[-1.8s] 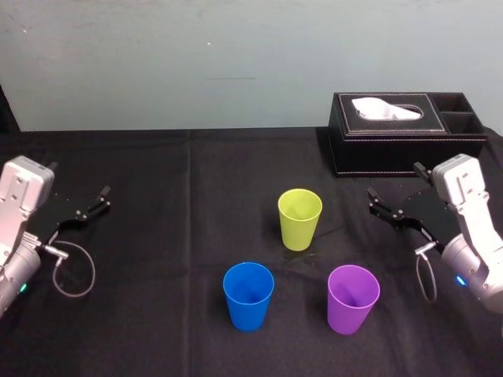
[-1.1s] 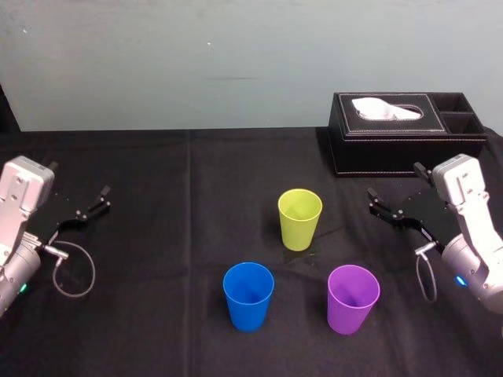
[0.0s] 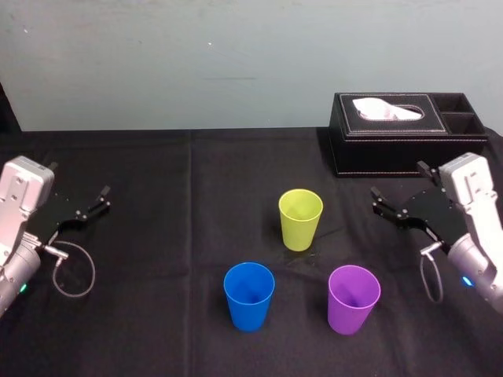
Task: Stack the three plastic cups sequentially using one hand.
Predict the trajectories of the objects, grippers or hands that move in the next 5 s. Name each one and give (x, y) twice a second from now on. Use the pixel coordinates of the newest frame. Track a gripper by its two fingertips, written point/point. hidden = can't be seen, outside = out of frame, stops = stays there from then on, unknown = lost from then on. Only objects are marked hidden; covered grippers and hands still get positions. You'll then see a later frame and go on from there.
robot's right gripper: (372, 186)/(415, 163) (393, 190)/(437, 164) (403, 233)/(438, 200) (405, 282)/(430, 240) (384, 321)/(406, 277) (368, 324)/(390, 282) (359, 320)/(382, 279) (345, 316)/(367, 275) (330, 309)/(353, 270) (332, 304)/(350, 274) (333, 303)/(350, 274)

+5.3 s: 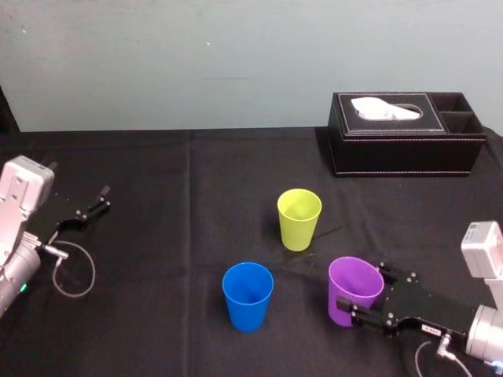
purple plastic cup: (354, 290) (356, 255) (350, 212) (337, 179) (315, 175) (302, 180) (302, 184) (301, 188) (300, 202) (300, 212) (300, 212)
robot's right gripper: (334, 298)/(352, 270) (336, 264)/(358, 237) (328, 214)/(352, 189) (315, 178)/(340, 155) (293, 179)/(317, 155) (282, 183)/(305, 160) (280, 185)/(304, 162) (282, 192)/(304, 170) (279, 195)/(307, 167) (278, 196)/(309, 165) (284, 218)/(313, 182)

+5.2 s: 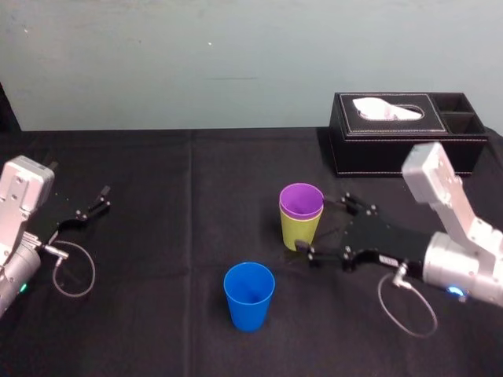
robot's right gripper: (292, 240)/(319, 200) (297, 291)/(318, 248) (284, 313)/(302, 268) (271, 323)/(286, 278) (260, 327)/(275, 281) (248, 325)/(262, 280) (236, 314)/(252, 271) (229, 310)/(245, 268) (230, 304)/(243, 272) stops

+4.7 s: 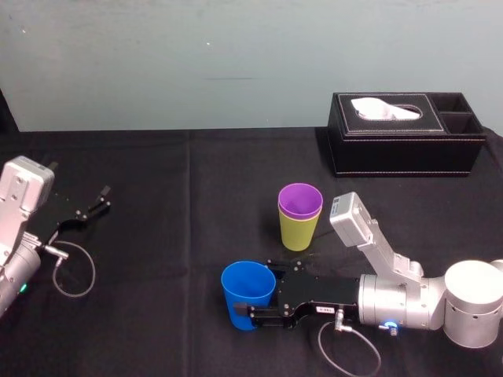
blue plastic cup: (248, 294) (248, 294) (251, 286) (279, 231) (291, 210) (303, 189) (312, 173) (310, 173) (309, 174) (308, 176) (306, 180)
robot's right gripper: (231, 304)/(243, 273) (231, 304)/(243, 273) (234, 295)/(246, 264) (262, 234)/(278, 208) (286, 193)/(304, 173) (294, 176)/(314, 158) (293, 172)/(313, 153) (291, 173)/(312, 154) (291, 174)/(312, 155) (290, 176)/(311, 156) (285, 183)/(306, 163)

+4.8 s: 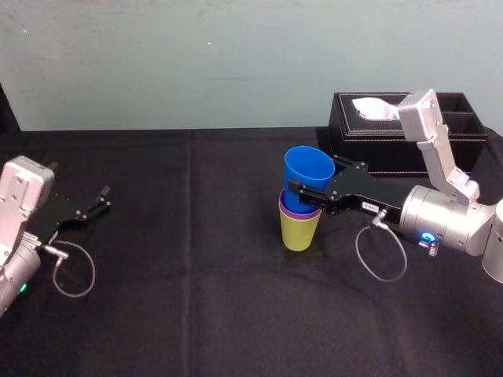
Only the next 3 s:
blue plastic cup: (307, 178) (304, 183) (303, 191) (302, 199) (301, 207) stops
robot's right gripper: (287, 179)/(308, 160) (284, 185)/(305, 165) (282, 188)/(309, 161) (284, 185)/(313, 158) (309, 154)/(342, 135) (326, 150)/(364, 133) (330, 153)/(368, 137)

